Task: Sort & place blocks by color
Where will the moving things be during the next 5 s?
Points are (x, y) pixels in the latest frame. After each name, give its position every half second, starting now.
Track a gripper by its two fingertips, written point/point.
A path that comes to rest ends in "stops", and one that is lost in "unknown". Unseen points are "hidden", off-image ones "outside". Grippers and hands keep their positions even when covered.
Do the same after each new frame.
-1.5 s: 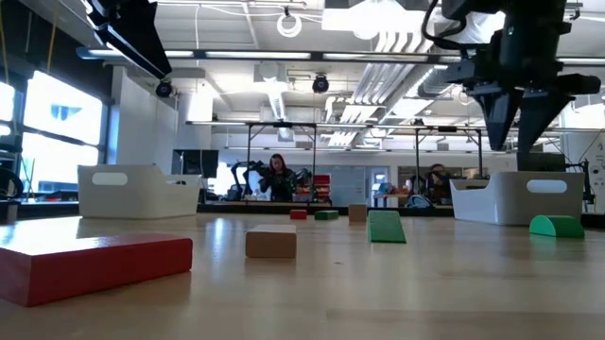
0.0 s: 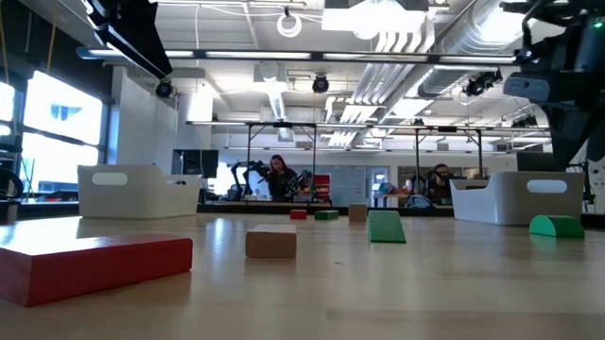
green half-round block: (557, 226) (557, 226) (557, 226) (538, 212) (492, 178) (445, 143) (383, 97) (320, 21) (310, 9) stops
robot's left gripper: (166, 77)/(172, 74) (166, 77)/(172, 74) (166, 77)/(172, 74) (166, 77)/(172, 73) (166, 77)/(173, 73) (200, 52)/(203, 44) (224, 16)/outside outside outside (296, 1)/outside (305, 7)/outside
robot's right gripper: (564, 164)/(594, 159) (546, 157)/(577, 154) (549, 207)/(582, 208) (540, 229)/(573, 232) (534, 225)/(550, 226) (458, 165)/(470, 170) (379, 99)/(385, 110) (317, 17)/(318, 33) outside/(307, 15) outside/(304, 7) outside/(303, 4)

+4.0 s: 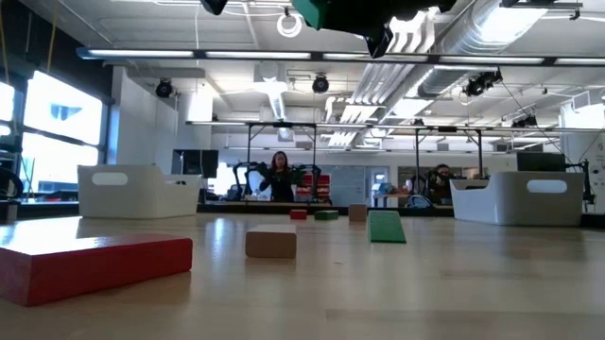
green half-round block: (310, 9) (309, 8) (309, 6) (304, 13) (286, 57) (245, 99) (204, 115) (175, 127) (162, 144) (160, 160) hidden
robot's left gripper: outside (296, 1)/outside (305, 7)/outside (307, 2)/outside (287, 52)/(287, 45) (243, 103)/(244, 104) (195, 101)/(198, 104) (167, 119)/(172, 122) (161, 139)/(166, 140) (159, 157)/(165, 159) (155, 165)/(161, 167)
robot's right gripper: outside/(307, 15) outside/(304, 7) outside/(303, 4) outside/(303, 11) (304, 20)/(311, 42) (301, 45)/(312, 62) (304, 71)/(317, 83) (306, 79)/(320, 94) (298, 56)/(312, 72) (317, 95)/(334, 108) (330, 103)/(341, 120)

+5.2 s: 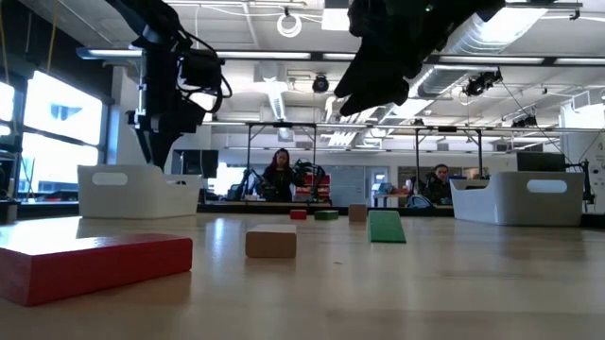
white plastic bin: (138, 192) (138, 192) (138, 192) (138, 192) (141, 192) (144, 191) (144, 191) (147, 192) stops
robot's left gripper: (154, 165)/(160, 168) (145, 163)/(152, 167) (136, 161)/(145, 167) (145, 165)/(156, 167) (147, 158)/(156, 160) (157, 144)/(165, 149) (144, 153)/(144, 159) (153, 170)/(154, 183) (172, 173)/(177, 186) (186, 168)/(192, 180) (201, 151)/(209, 155)
robot's right gripper: (335, 97)/(341, 114) (348, 95)/(348, 113) (349, 96)/(349, 113) (352, 99)/(353, 116) (360, 90)/(358, 108) (359, 90)/(358, 108) (359, 90)/(358, 109) (360, 91)/(360, 110) (362, 94)/(362, 112) stops

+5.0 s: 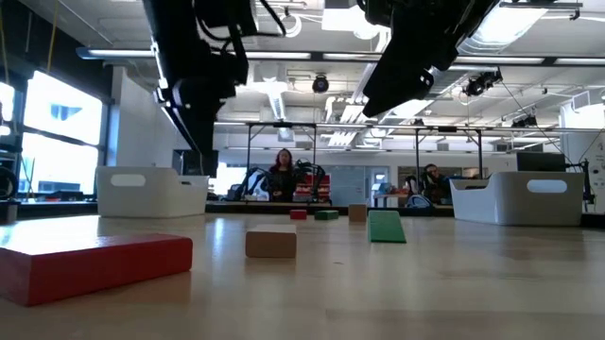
robot's left gripper: (201, 151)/(209, 155) (168, 134)/(182, 129) (161, 98)/(176, 69) (183, 83)/(198, 39) (198, 40)/outside outside (216, 33)/outside (181, 109)/(207, 72) (161, 150)/(186, 125) (154, 211)/(179, 201) (149, 236)/(174, 231)
robot's right gripper: (365, 96)/(365, 114) (361, 99)/(363, 115) (360, 99)/(364, 115) (364, 102)/(368, 119) (363, 104)/(368, 119) (364, 104)/(369, 120) (371, 119)/(375, 132) (368, 130)/(374, 141) (362, 123)/(369, 137) (360, 121)/(366, 135) (357, 118)/(365, 134)

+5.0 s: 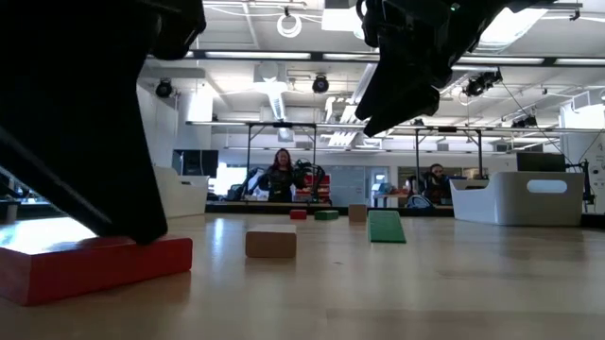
large red rectangular block: (89, 265) (81, 263) (79, 260) (199, 171) (263, 98) (300, 24) (317, 19) (327, 15) (324, 13) (327, 22) (355, 79)
robot's left gripper: (149, 236)/(174, 231) (123, 270)/(131, 287) (137, 266)/(133, 278) (222, 179)/(222, 179) (275, 117)/(274, 108) (313, 46)/(309, 23) (345, 33)/(345, 6) (349, 33)/(350, 6) (347, 16)/outside (345, 35)/outside (315, 97)/(312, 68)
robot's right gripper: (357, 118)/(365, 134) (355, 117)/(364, 132) (359, 114)/(366, 133) (363, 68)/(351, 97) (371, 57)/(341, 74) (368, 12)/(335, 28) (364, 23)/(334, 26) (347, 24)/(342, 24) (348, 3)/(345, 4) (352, 18)/(348, 20) (375, 87)/(372, 87)

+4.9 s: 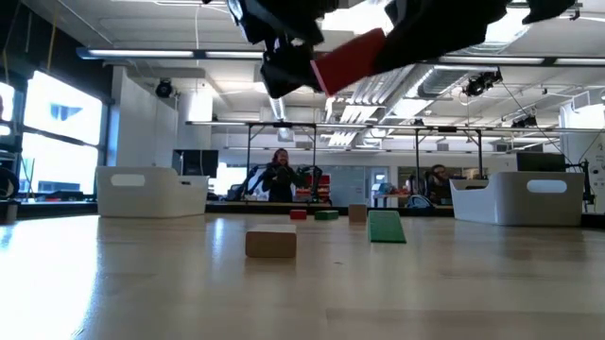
large red rectangular block: (351, 62) (372, 144) (405, 164) (441, 140) (470, 134) (489, 150) (500, 168) (502, 177) hidden hidden hidden
robot's left gripper: (323, 82)/(319, 45) (293, 102)/(289, 82) (245, 106)/(240, 89) (233, 96)/(231, 82) stops
robot's right gripper: (370, 69)/(366, 70) (388, 144)/(387, 143) (413, 166)/(414, 164) (449, 144)/(451, 142) (477, 128)/(480, 126) (502, 151)/(505, 149) (508, 161)/(511, 160) (510, 174)/(515, 173) (507, 175)/(519, 171) (496, 156)/(508, 154) (464, 143)/(474, 144)

